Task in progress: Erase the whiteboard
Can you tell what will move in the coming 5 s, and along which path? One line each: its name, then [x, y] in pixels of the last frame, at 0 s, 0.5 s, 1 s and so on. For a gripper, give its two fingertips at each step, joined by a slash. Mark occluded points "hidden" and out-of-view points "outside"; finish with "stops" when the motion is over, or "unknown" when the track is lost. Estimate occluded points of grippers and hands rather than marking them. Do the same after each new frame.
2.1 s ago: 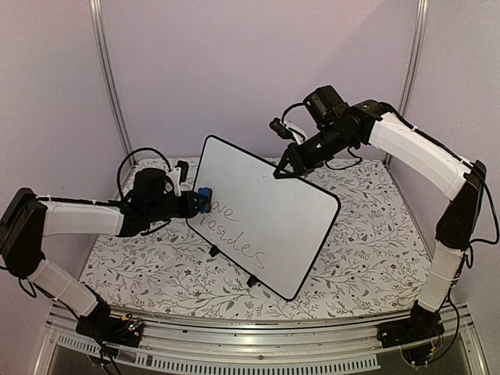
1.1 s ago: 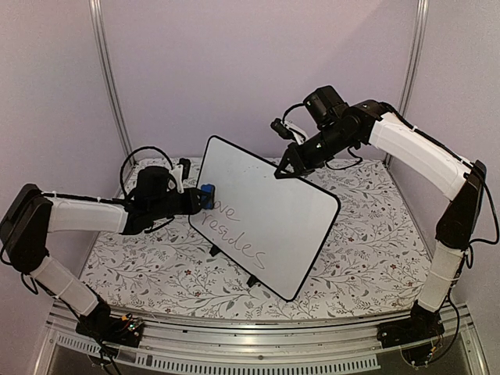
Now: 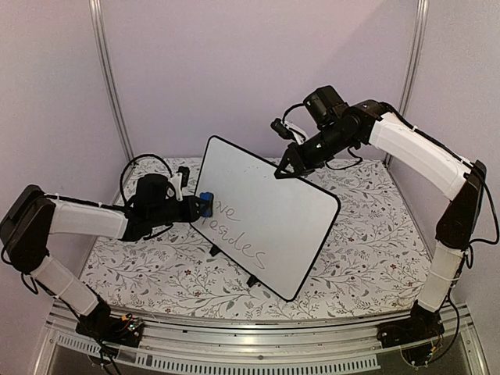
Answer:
blue eraser: [206, 205] [208, 216] [210, 221] [212, 220] [213, 219] [216, 206] [212, 221] [216, 207] [215, 215] [215, 219] [217, 222]
robot's left gripper: [204, 204]/[207, 204] [206, 222]/[209, 222] [212, 205]/[215, 205] [210, 217]/[214, 217] [212, 217]/[215, 217] [214, 206]/[218, 206] [210, 221]/[214, 221] [215, 206]/[218, 207] [212, 221]/[215, 222] [216, 207]/[219, 207] [214, 221]/[218, 221]

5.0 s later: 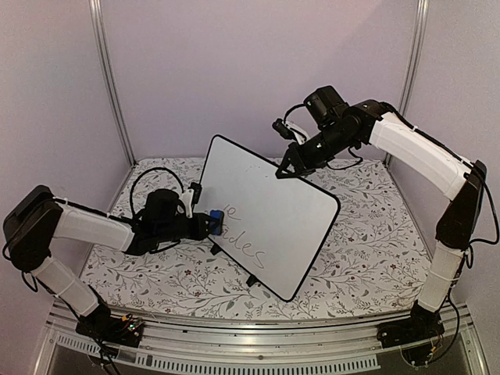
blue eraser: [216, 223] [219, 218] [220, 215] [223, 214] [225, 213] [222, 218] [223, 204] [223, 202] [223, 222] [221, 210] [218, 206]
robot's left gripper: [215, 222]/[218, 223] [217, 217]/[221, 218] [219, 215]/[222, 215] [217, 223]/[221, 223] [223, 212]/[227, 212] [218, 220]/[222, 220] [220, 205]/[224, 205] [223, 201]/[227, 202] [221, 226]/[225, 226] [220, 217]/[224, 217] [214, 195]/[218, 195]

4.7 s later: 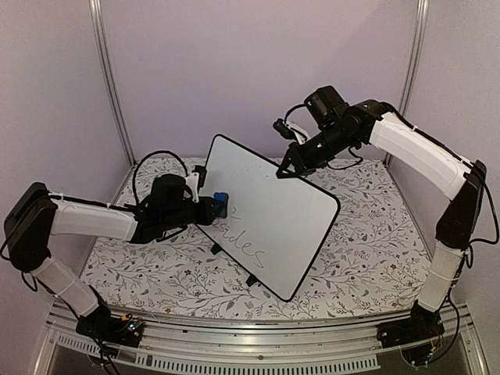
blue eraser: [220, 205] [217, 206] [221, 221] [227, 208] [229, 209] [227, 227] [229, 224] [231, 220] [234, 218] [233, 223] [216, 234]
robot's left gripper: [217, 204]/[221, 204] [214, 201]/[218, 201] [220, 222]/[224, 222] [224, 209]/[228, 210] [226, 208]/[231, 209] [225, 228]/[229, 229] [227, 222]/[231, 223] [226, 226]/[230, 228] [227, 233]/[231, 234] [233, 218]/[237, 219] [216, 236]/[220, 237]

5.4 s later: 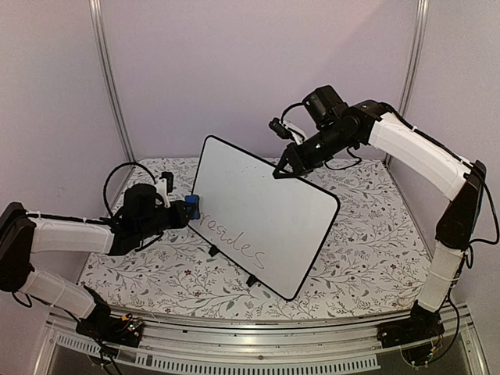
blue eraser: [192, 207] [191, 213] [196, 223] [196, 234] [198, 228] [198, 230] [197, 237] [198, 226] [196, 233] [199, 215] [203, 223]
robot's left gripper: [190, 207]/[194, 206] [190, 213]/[193, 212] [194, 222]/[198, 222] [194, 237]/[197, 236] [197, 227]/[201, 226] [197, 223]/[200, 223] [195, 240]/[198, 239] [196, 222]/[199, 221] [194, 237]/[197, 236] [198, 216]/[201, 215] [203, 223]/[206, 222]

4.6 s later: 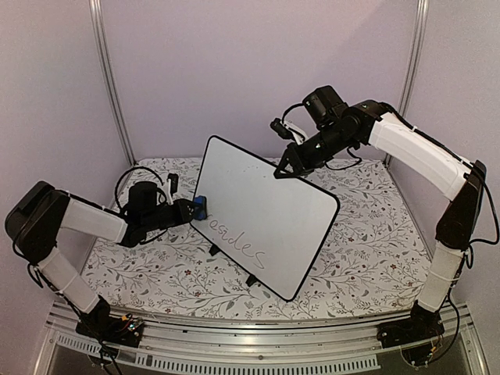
blue eraser: [200, 208] [205, 229] [204, 233] [205, 219] [203, 232] [205, 224] [204, 232] [207, 225] [209, 221] [209, 223] [206, 230]
robot's left gripper: [199, 209]/[202, 208] [203, 228]/[206, 227] [202, 232]/[206, 231] [204, 217]/[207, 216] [201, 235]/[204, 234] [206, 214]/[210, 213] [202, 236]/[205, 236] [207, 219]/[211, 219] [204, 235]/[207, 235] [206, 228]/[210, 228] [206, 225]/[210, 225]

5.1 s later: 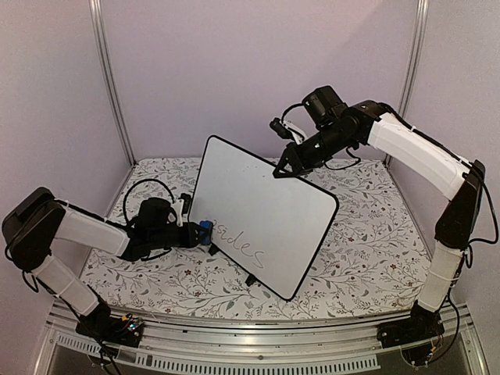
blue eraser: [205, 233] [209, 221] [210, 221] [208, 231] [210, 225] [209, 236] [210, 230] [209, 228] [206, 239] [207, 229] [204, 241]
robot's left gripper: [204, 232]/[207, 232] [207, 221]/[211, 221] [207, 223]/[210, 223] [206, 229]/[210, 229] [208, 225]/[211, 225] [206, 236]/[210, 236] [208, 228]/[211, 229] [207, 230]/[211, 230] [203, 242]/[207, 242] [204, 227]/[208, 227] [201, 242]/[204, 242]

